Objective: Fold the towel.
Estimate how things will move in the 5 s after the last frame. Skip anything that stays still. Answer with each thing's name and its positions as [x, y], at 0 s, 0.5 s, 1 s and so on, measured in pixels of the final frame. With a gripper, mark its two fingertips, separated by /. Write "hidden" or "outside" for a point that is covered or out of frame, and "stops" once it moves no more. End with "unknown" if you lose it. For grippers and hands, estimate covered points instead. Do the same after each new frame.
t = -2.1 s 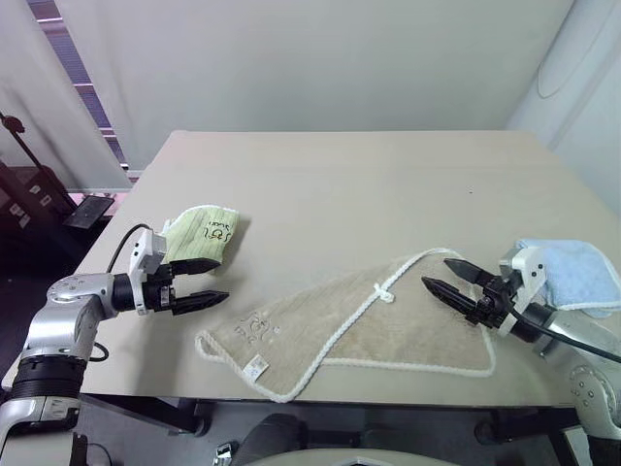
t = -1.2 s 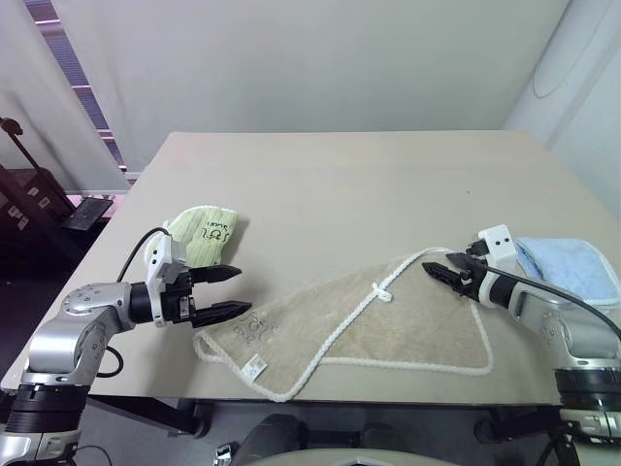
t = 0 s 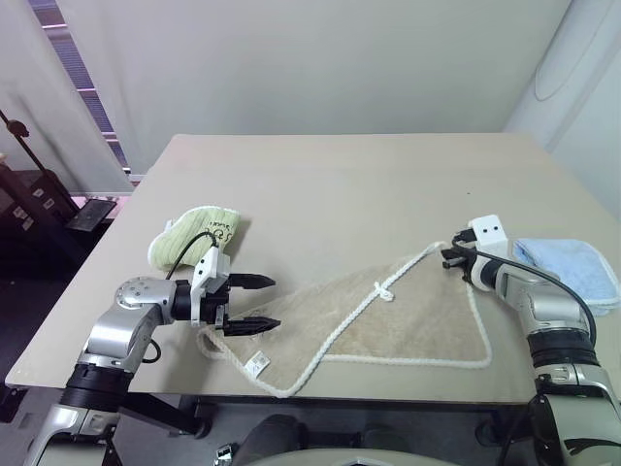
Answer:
beige towel with white trim: [357, 322] [372, 293] [384, 280] [381, 267] [374, 238] [375, 237] [377, 236] [379, 238] [376, 208] [375, 180] [366, 205]
left gripper: [277, 282]/[281, 322] [323, 295]/[325, 342] [340, 314]/[339, 360] [341, 327]/[334, 373] [345, 322]/[338, 368] [346, 314]/[342, 354] [337, 301]/[337, 323] [309, 241]/[309, 251] [266, 161]/[266, 164] [268, 133]/[269, 136] [259, 169]/[260, 172]
right gripper: [445, 249]/[441, 251] [456, 205]/[452, 207] [465, 196]/[462, 198] [461, 161]/[458, 163] [453, 98]/[450, 100] [457, 97]/[454, 99] [463, 100]/[460, 102] [474, 115]/[472, 116] [495, 122]/[492, 124] [492, 115]/[489, 117] [473, 173]/[470, 175]

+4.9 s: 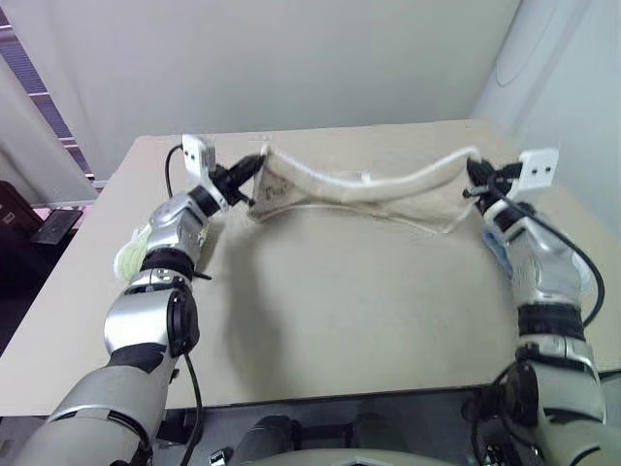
beige towel with white trim: [367, 192] [361, 254] [360, 272] [358, 290] [357, 303] stops
left gripper: [265, 154]/[266, 157] [237, 225]/[238, 229] [228, 242]/[229, 246] [220, 259]/[220, 262] [223, 268]/[223, 271] [236, 254]/[236, 257] [237, 253]/[238, 259] [224, 256]/[230, 279] [259, 260]/[264, 293] [307, 269]/[310, 308] [302, 271]/[305, 311]
right gripper: [471, 157]/[468, 159] [482, 235]/[478, 236] [483, 251]/[475, 252] [483, 267]/[471, 268] [483, 276]/[469, 277] [474, 273]/[461, 274] [469, 278]/[457, 279] [478, 270]/[474, 272] [481, 301]/[481, 309] [478, 328]/[481, 349] [474, 318]/[476, 328]

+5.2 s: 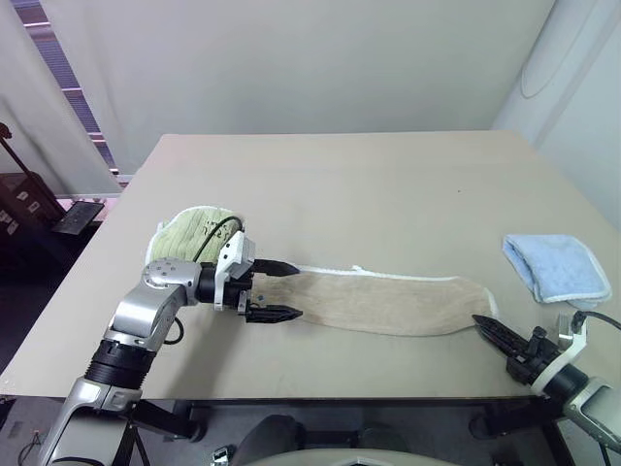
beige towel with white trim: [359, 299] [401, 303] [395, 306] [379, 310] [372, 311] stops
left gripper: [301, 272]/[303, 313] [303, 261]/[308, 302] [297, 260]/[302, 300] [295, 259]/[300, 299] [294, 249]/[301, 288] [317, 259]/[323, 290] [355, 285]/[359, 304] [393, 311]/[395, 318] [348, 271]/[351, 282] [278, 272]/[280, 286] [281, 308]/[275, 314]
right gripper: [473, 315]/[475, 319] [527, 322]/[529, 325] [482, 319]/[483, 322] [413, 323]/[414, 326] [391, 321]/[382, 334] [397, 312]/[385, 328] [402, 304]/[394, 314] [407, 296]/[403, 300] [400, 279]/[397, 282] [384, 272]/[381, 275] [376, 276]/[374, 278]

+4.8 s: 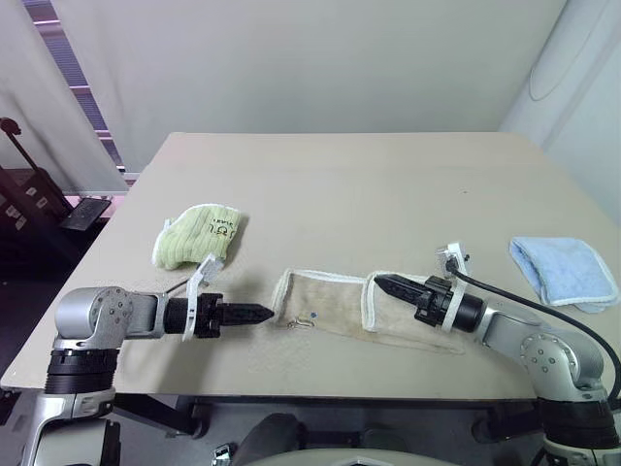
beige towel with white trim: [370, 311] [378, 311] [385, 312] [388, 315] [378, 312] [365, 307] [379, 314] [393, 321] stops
left gripper: [275, 313]/[272, 316] [291, 302]/[279, 312] [309, 292]/[289, 308] [316, 304]/[310, 309] [308, 296]/[306, 299] [296, 278]/[294, 280] [349, 302]/[347, 304] [397, 328]/[395, 329] [420, 327]/[418, 329] [422, 313]/[423, 319] [378, 251]/[380, 266]
right gripper: [376, 276]/[374, 279] [377, 275]/[375, 278] [379, 274]/[377, 277] [384, 274]/[382, 276] [393, 278]/[391, 280] [406, 286]/[403, 288] [436, 300]/[433, 302] [460, 312]/[457, 314] [461, 311]/[458, 313] [456, 295]/[453, 297] [442, 260]/[438, 264]

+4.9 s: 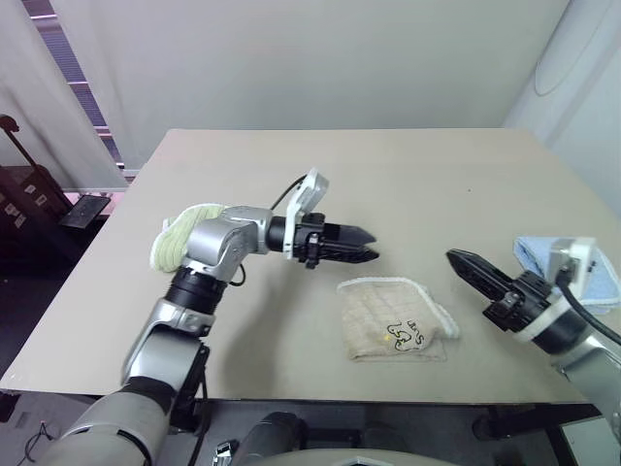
beige towel with white trim: [396, 320] [395, 321] [396, 321] [395, 320] [392, 319] [380, 315] [410, 256] [534, 200] [558, 227] [566, 249] [566, 251]
left gripper: [376, 239]/[379, 255] [383, 302]/[385, 309] [374, 319]/[375, 323] [342, 297]/[343, 301] [334, 296]/[335, 299] [337, 292]/[338, 296] [337, 285]/[338, 289] [339, 281]/[339, 285] [334, 283]/[334, 287] [332, 283]/[332, 287] [335, 278]/[336, 281]
right gripper: [450, 249]/[445, 253] [410, 304]/[408, 308] [409, 324]/[409, 328] [443, 319]/[447, 322] [422, 324]/[428, 327] [396, 321]/[400, 324] [422, 263]/[424, 266] [540, 203]/[538, 206] [561, 232]/[559, 235] [568, 256]/[565, 260] [595, 269]/[592, 278]

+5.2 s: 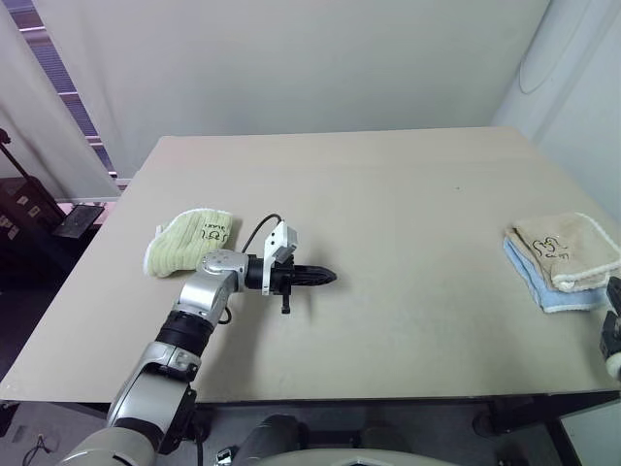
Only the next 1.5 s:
left gripper: [336, 275]/[337, 278] [310, 274]/[310, 277] [269, 284]/[270, 288] [260, 281]/[261, 284]
right gripper: [612, 277]/[609, 287] [486, 248]/[451, 268] [437, 257]/[411, 290] [425, 256]/[403, 291]

